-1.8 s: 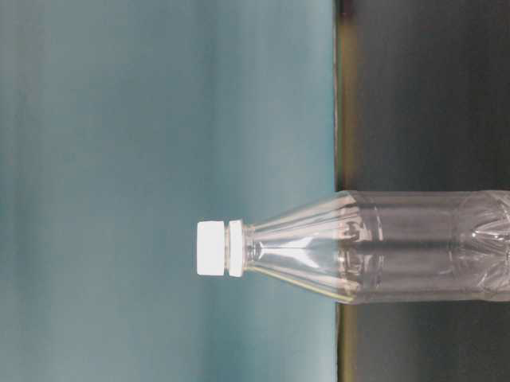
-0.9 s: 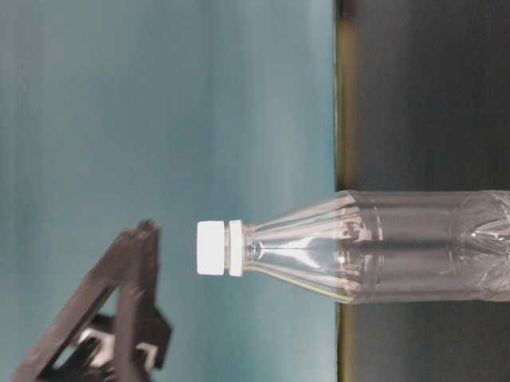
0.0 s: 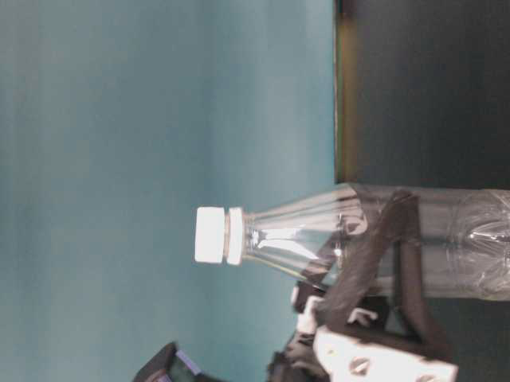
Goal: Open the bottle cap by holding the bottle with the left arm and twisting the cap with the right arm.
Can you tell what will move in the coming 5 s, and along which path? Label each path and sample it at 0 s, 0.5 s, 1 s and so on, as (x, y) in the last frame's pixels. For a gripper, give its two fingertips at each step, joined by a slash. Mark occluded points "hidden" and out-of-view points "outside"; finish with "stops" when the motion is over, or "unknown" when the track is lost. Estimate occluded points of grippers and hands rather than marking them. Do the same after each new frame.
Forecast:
clear plastic bottle: (379, 240) (379, 255) (379, 248) (379, 248) (379, 248) (379, 248) (377, 251) (376, 253) (377, 250) (378, 247) (378, 245)
white bottle cap: (210, 235) (210, 255) (209, 245) (209, 244) (209, 244) (209, 244) (206, 254) (204, 260) (206, 250) (208, 240) (207, 236)
left gripper: outside outside outside outside (147, 270)/(180, 194) (199, 283)/(222, 206) (209, 274)/(219, 227) (218, 264)/(217, 244) (222, 245)/(217, 245) (226, 227)/(218, 247) (228, 215)/(217, 248)
right gripper: (410, 193)/(347, 225) (502, 218)/(430, 241) (498, 212)/(434, 235) (498, 212)/(434, 235) (498, 212)/(434, 235) (498, 212)/(434, 235) (496, 210)/(429, 236) (495, 210)/(426, 237) (501, 213)/(434, 236) (507, 216)/(443, 235) (508, 215)/(443, 235)

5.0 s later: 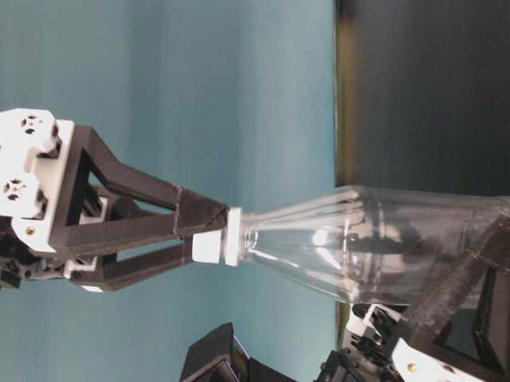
white bottle cap: (207, 236) (207, 237) (206, 239) (206, 241) (206, 242) (206, 240) (206, 241) (206, 240) (206, 235) (205, 229) (205, 225)
left gripper: (228, 215)/(217, 248) (155, 230)/(167, 206) (109, 252)/(139, 181) (165, 291)/(188, 210) (206, 271)/(218, 217) (216, 259)/(225, 219) (218, 247)/(220, 229) (222, 222)/(215, 251) (223, 213)/(215, 251) (224, 204)/(215, 250) (230, 195)/(218, 253)
right gripper: (508, 215)/(443, 235) (507, 215)/(437, 236) (505, 215)/(432, 237) (504, 216)/(431, 238) (506, 216)/(432, 238) (506, 215)/(433, 237) (507, 216)/(434, 238) (508, 218)/(437, 238) (508, 217)/(436, 236) (508, 216)/(435, 233) (507, 215)/(434, 232)

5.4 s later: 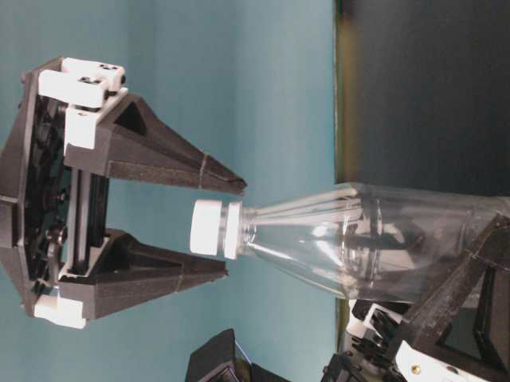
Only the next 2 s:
clear plastic bottle: (377, 243) (378, 247) (378, 249) (378, 252) (379, 259)
white bottle cap: (206, 228) (206, 235) (206, 240) (206, 246) (210, 259)
left gripper: (245, 187)/(227, 270) (160, 159)/(148, 230) (125, 128)/(119, 162) (99, 92)/(90, 88) (96, 45)/(88, 41)
right gripper: (507, 215)/(435, 233) (508, 218)/(436, 236) (507, 219)/(435, 238) (508, 221)/(438, 239) (508, 225)/(448, 235)

